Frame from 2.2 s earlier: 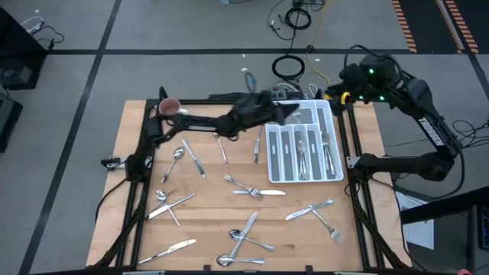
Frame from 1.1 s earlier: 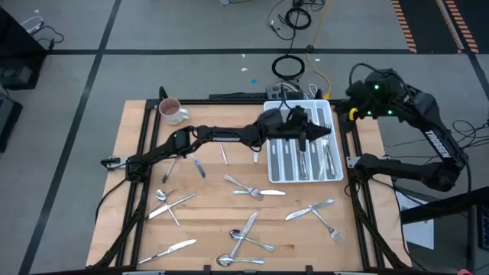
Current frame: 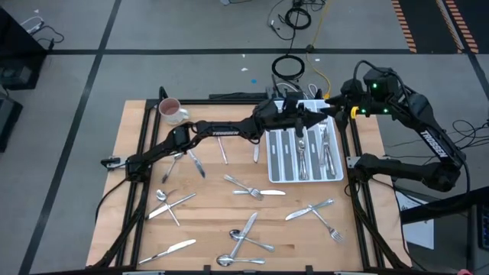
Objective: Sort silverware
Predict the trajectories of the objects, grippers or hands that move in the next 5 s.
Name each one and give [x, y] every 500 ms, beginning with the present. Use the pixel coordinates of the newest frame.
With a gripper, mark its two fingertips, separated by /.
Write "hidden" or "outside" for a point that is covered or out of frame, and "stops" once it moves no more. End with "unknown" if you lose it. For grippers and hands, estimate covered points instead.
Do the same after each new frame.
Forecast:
silver fork: [322, 143] [322, 142] [322, 140] [322, 139] [323, 138] [327, 136] [326, 139] [326, 147] [327, 149] [332, 152] [328, 153]
robot's left gripper: [327, 117]/[327, 117] [327, 115]/[327, 115] [327, 113]/[327, 114] [327, 116]/[327, 120] [322, 120]/[320, 123] [309, 105]/[310, 107] [282, 102]/[286, 106] [252, 95]/[257, 101] [220, 110]/[225, 114] [219, 122]/[223, 125] [219, 122]/[223, 125]
robot's right gripper: [320, 109]/[324, 101] [317, 109]/[317, 109] [319, 108]/[319, 108] [319, 109]/[319, 109] [320, 110]/[320, 110] [325, 113]/[325, 113] [321, 116]/[321, 116] [320, 124]/[320, 124] [324, 126]/[324, 126] [325, 129]/[325, 129] [323, 131]/[323, 131]

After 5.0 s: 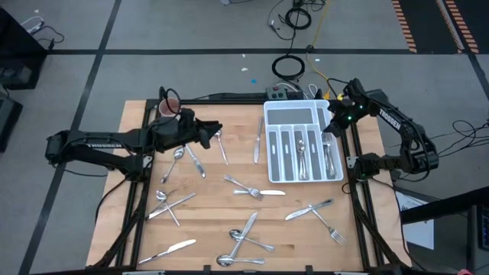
silver fork: [328, 153] [319, 151] [316, 149] [327, 152] [342, 156] [341, 156] [337, 155] [336, 155] [334, 156] [332, 155] [330, 155]
robot's right gripper: [323, 131]/[323, 131] [316, 124]/[316, 124] [318, 124]/[318, 124] [339, 126]/[339, 126] [340, 132]/[340, 132] [334, 131]/[334, 131] [332, 131]/[332, 131] [331, 137]/[331, 137] [331, 137]/[331, 137] [331, 139]/[332, 136] [333, 137]/[335, 134]

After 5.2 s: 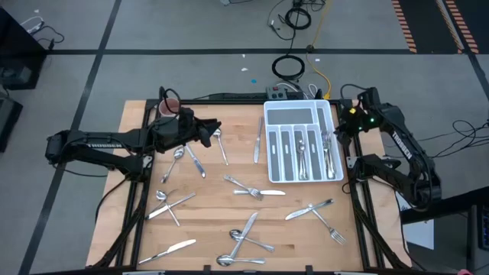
silver table knife: [309, 209] [309, 209] [309, 209] [309, 209] hidden hidden hidden [307, 210] [298, 214] [292, 210] [288, 189]
robot's left gripper: [218, 120]/[222, 123] [219, 122]/[222, 125] [224, 134]/[226, 138] [226, 150]/[226, 155] [225, 162]/[224, 168] [225, 162]/[224, 168] [225, 159]/[225, 165] [224, 158]/[225, 164] [224, 160]/[224, 166] [223, 166]/[223, 172] [223, 166]/[223, 173]
robot's right gripper: [333, 132]/[335, 129] [328, 118]/[328, 115] [301, 127]/[299, 123] [279, 188]/[278, 183] [308, 216]/[306, 205] [306, 219]/[304, 206] [304, 214]/[304, 203] [303, 210]/[303, 209] [295, 215]/[295, 215] [283, 214]/[283, 214] [286, 178]/[286, 178]

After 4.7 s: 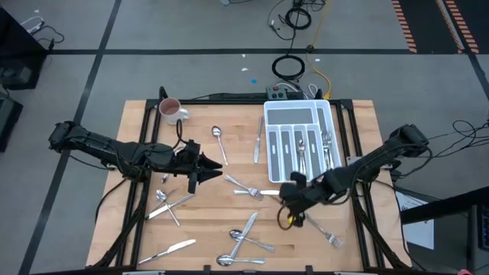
silver table knife: [290, 208] [285, 176] [275, 145] [275, 148] [277, 153] [278, 156] stops
robot's left gripper: [223, 167]/[223, 174] [223, 165]/[223, 171] [223, 163]/[223, 170] [223, 162]/[223, 168] [222, 160]/[223, 166] [222, 159]/[223, 166] [222, 159]/[223, 166] [218, 167]/[220, 174] [234, 181]/[233, 189] [247, 177]/[244, 188] [251, 180]/[247, 191]
robot's right gripper: [281, 203]/[281, 203] [288, 156]/[288, 156] [274, 143]/[274, 143] [272, 146]/[272, 146] [277, 151]/[277, 151] [277, 152]/[278, 151] [277, 150]/[279, 149] [267, 152]/[268, 148] [271, 154]/[271, 148] [280, 162]/[279, 156] [288, 169]/[286, 162]

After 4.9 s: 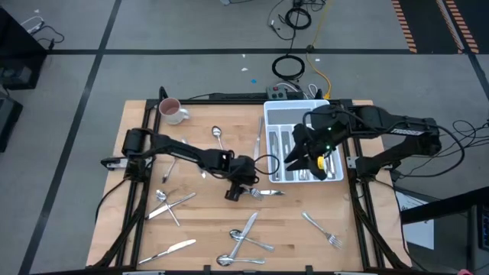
silver fork: [244, 187] [247, 188] [242, 175] [254, 146] [255, 142] [256, 139] [258, 139] [260, 138] [309, 128] [324, 137] [323, 144]
robot's left gripper: [250, 179]/[246, 190] [252, 189]/[251, 193] [252, 180]/[252, 181] [265, 141]/[265, 142] [264, 129]/[264, 130] [266, 132]/[266, 133] [266, 133]/[266, 134] [266, 132]/[266, 133] [267, 138]/[265, 144] stops
robot's right gripper: [287, 169]/[285, 163] [289, 169]/[287, 162] [301, 158]/[299, 151] [293, 136]/[293, 128] [270, 133]/[270, 122] [266, 119]/[268, 108] [259, 120]/[260, 112] [263, 113]/[263, 113] [313, 97]/[313, 97] [319, 115]/[319, 115] [318, 122]/[318, 122]

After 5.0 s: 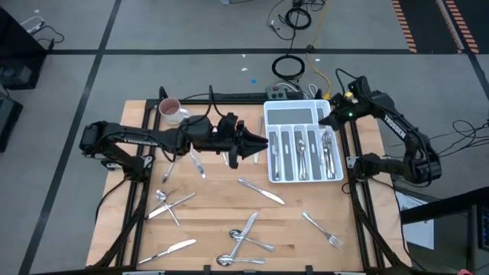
silver fork: [323, 144] [325, 151] [329, 152] [333, 154] [333, 155] [324, 151] [342, 153] [340, 157] [335, 157] [332, 155] [328, 150]
robot's right gripper: [318, 122]/[318, 122] [322, 133]/[322, 133] [331, 130]/[331, 130] [342, 136]/[342, 136] [332, 141]/[332, 141] [318, 130]/[318, 130] [335, 130]/[335, 130] [330, 145]/[330, 145] [326, 137]/[326, 137] [325, 133]/[325, 133] [319, 117]/[319, 117]

